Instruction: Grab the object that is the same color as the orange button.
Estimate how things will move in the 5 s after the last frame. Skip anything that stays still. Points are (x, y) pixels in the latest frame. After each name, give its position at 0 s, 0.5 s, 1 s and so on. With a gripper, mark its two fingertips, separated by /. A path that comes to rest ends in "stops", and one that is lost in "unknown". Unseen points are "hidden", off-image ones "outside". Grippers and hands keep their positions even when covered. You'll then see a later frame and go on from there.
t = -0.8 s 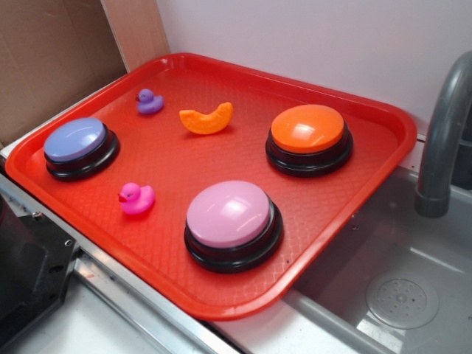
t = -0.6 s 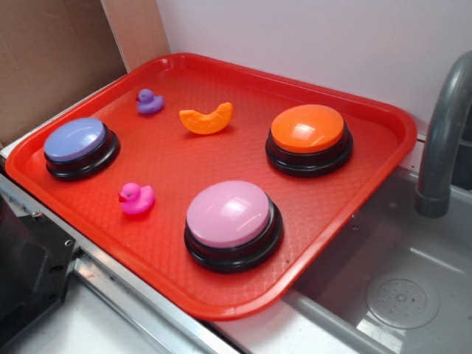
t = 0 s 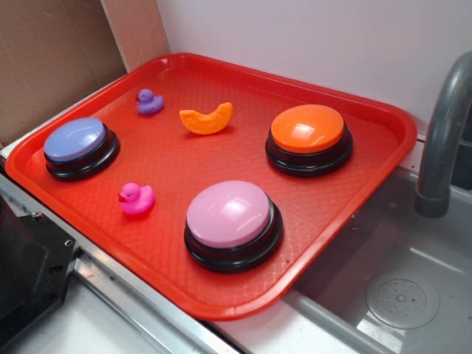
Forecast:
orange toy fruit slice: (206, 121) (206, 121) (206, 121) (206, 121) (206, 121) (206, 121) (200, 113) (182, 92) (165, 72) (105, 1) hidden
robot's right gripper: outside outside (165, 18)/(163, 45) (186, 64)/(186, 85) (213, 89)/(207, 117) (221, 103)/(215, 131) (217, 121)/(215, 139) (215, 126)/(214, 139) (173, 75)/(181, 86) outside outside

